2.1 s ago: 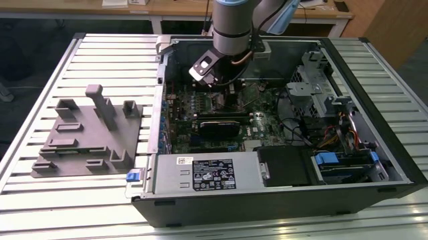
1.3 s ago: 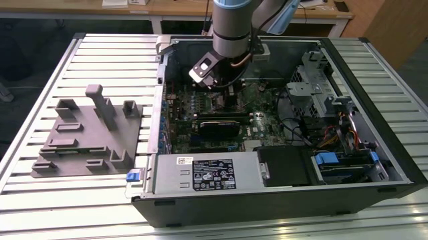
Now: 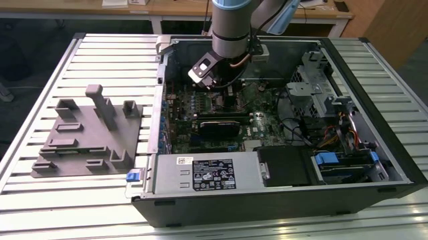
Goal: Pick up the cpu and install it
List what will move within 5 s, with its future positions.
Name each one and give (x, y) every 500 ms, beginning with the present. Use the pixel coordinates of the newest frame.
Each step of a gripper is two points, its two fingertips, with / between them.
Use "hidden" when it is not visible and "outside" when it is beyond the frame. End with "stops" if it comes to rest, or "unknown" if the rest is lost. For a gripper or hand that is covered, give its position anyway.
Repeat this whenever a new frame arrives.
gripper: (226, 111)/(224, 99) (226, 111)/(224, 99) (226, 112)/(224, 98) (226, 111)/(224, 98) (227, 109)/(225, 96) (227, 107)/(225, 94) (227, 106)/(225, 92) (227, 106)/(225, 92) (227, 105)/(225, 94) (226, 102)/(226, 97) (226, 100)/(226, 99)

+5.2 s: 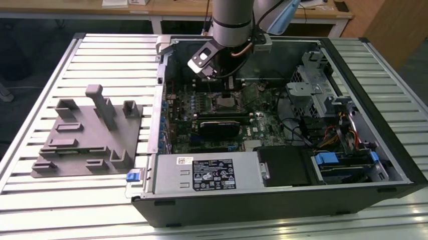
gripper: (226, 99)/(226, 99) (226, 99)/(226, 99) (226, 99)/(226, 99) (226, 99)/(226, 99) (226, 99)/(226, 99) (226, 97)/(226, 97) (227, 94)/(227, 94) (227, 91)/(227, 91) stops

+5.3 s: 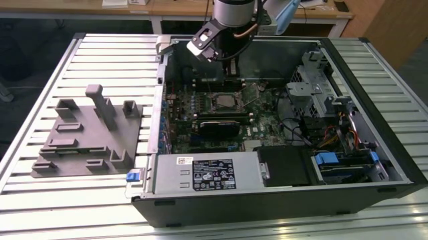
gripper: (227, 88)/(227, 88) (230, 88)/(230, 88) (236, 88)/(236, 88) (244, 88)/(244, 88) (252, 88)/(252, 88) (260, 88)/(260, 88) (266, 88)/(266, 88) (267, 91)/(266, 90) (266, 93)/(266, 93) stops

